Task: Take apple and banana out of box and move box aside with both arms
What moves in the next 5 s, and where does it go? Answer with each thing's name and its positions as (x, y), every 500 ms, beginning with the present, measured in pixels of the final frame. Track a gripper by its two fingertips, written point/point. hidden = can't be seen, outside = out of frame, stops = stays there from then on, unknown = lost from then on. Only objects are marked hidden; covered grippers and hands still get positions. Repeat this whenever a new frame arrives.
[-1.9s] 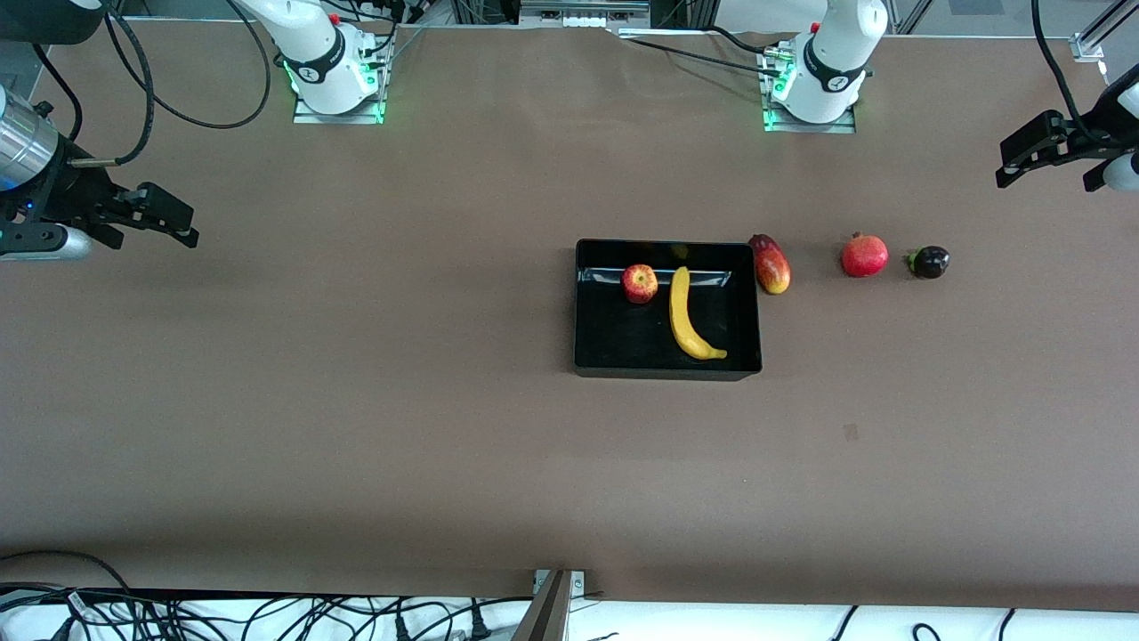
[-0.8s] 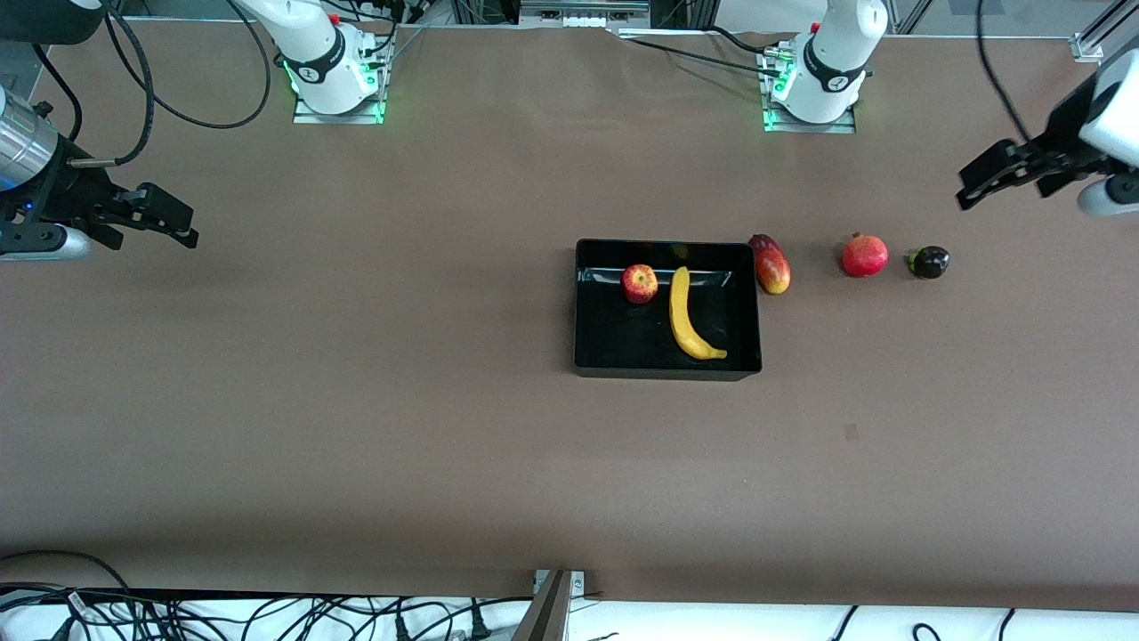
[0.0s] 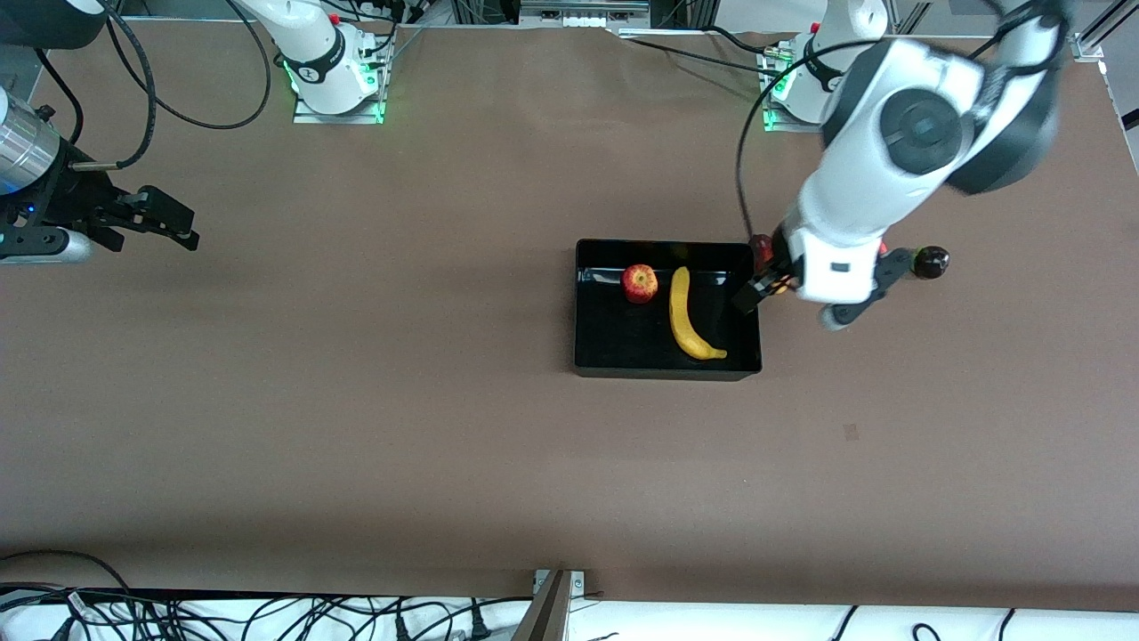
red apple: (639, 283) (639, 283) hidden hidden hidden (737, 288) (806, 331) (883, 381) (885, 404) (886, 418) (886, 418)
robot's left gripper: (744, 304)/(786, 266) (661, 325)/(697, 290) (628, 311)/(663, 281) (621, 302)/(655, 273) (626, 300)/(650, 279) (694, 305)/(723, 281) (845, 324)/(884, 311) (864, 389)/(900, 381) (869, 420)/(902, 413) (865, 424)/(908, 415) (821, 405)/(869, 385)

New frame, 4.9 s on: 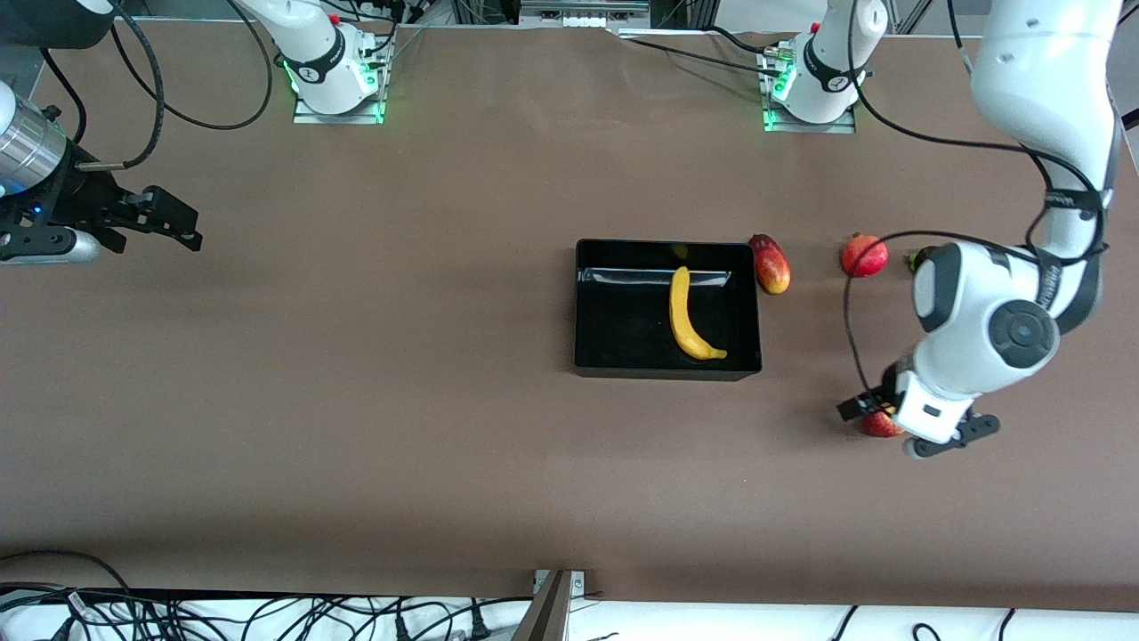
yellow banana: (689, 319) (689, 319) (689, 319) (689, 319) (689, 319) (684, 307) (750, 292) (889, 317) (983, 374) (961, 399) (955, 408)
robot's left gripper: (845, 413)/(892, 395) (699, 361)/(742, 336) (672, 332)/(714, 308) (659, 321)/(699, 299) (662, 326)/(695, 307) (672, 320)/(682, 314) (728, 296)/(728, 296) (896, 325)/(896, 325) (963, 395)/(963, 395) (941, 410)/(948, 410) (930, 415)/(945, 416)
robot's right gripper: (125, 246)/(195, 244) (126, 246)/(195, 244) (126, 246)/(195, 244) (126, 246)/(195, 244) (126, 246)/(195, 244) (126, 246)/(195, 244) (126, 246)/(195, 244) (129, 247)/(198, 244) (199, 253)/(266, 244) (275, 254)/(338, 241) (441, 258)/(497, 254)

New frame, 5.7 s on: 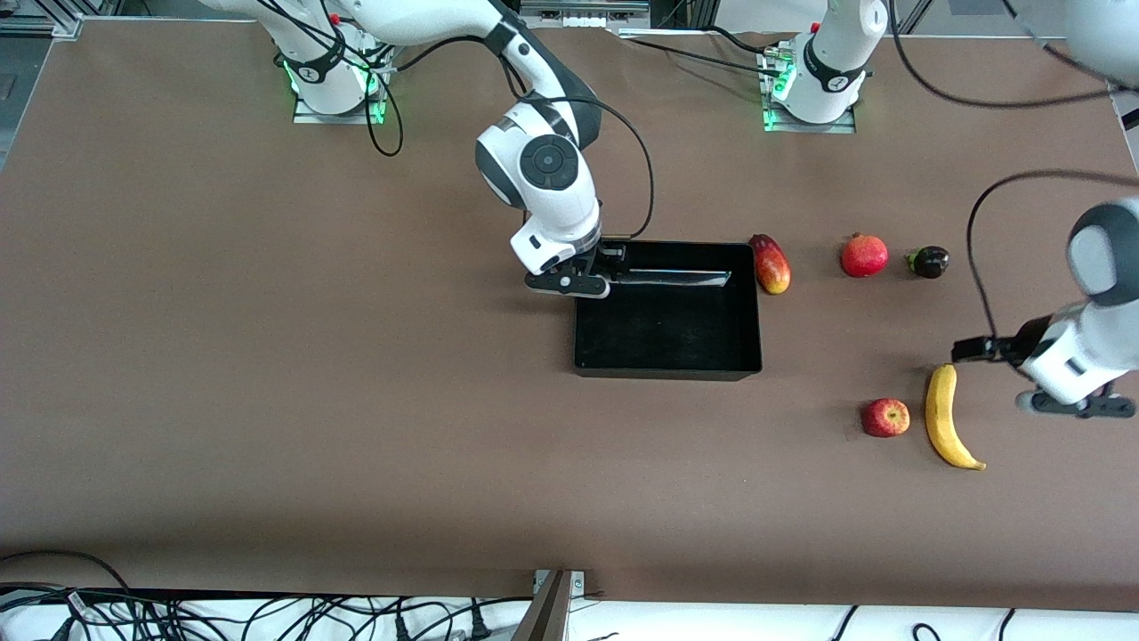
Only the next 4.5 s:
black box: (667, 310) (651, 319) (635, 327) (594, 336) (438, 342) (333, 316) (321, 304) stops
robot's left gripper: (956, 359)/(1012, 361) (986, 259)/(1058, 269) (970, 228)/(1045, 238) (978, 230)/(1053, 237) (984, 229)/(1059, 235) stops
robot's right gripper: (562, 270)/(610, 274) (565, 279)/(610, 282) (575, 289)/(587, 290) (507, 313)/(509, 314) (338, 323)/(340, 323) (248, 298)/(250, 298) (245, 287)/(247, 287) (232, 285)/(259, 286) (148, 286)/(206, 283) (100, 236)/(168, 228)

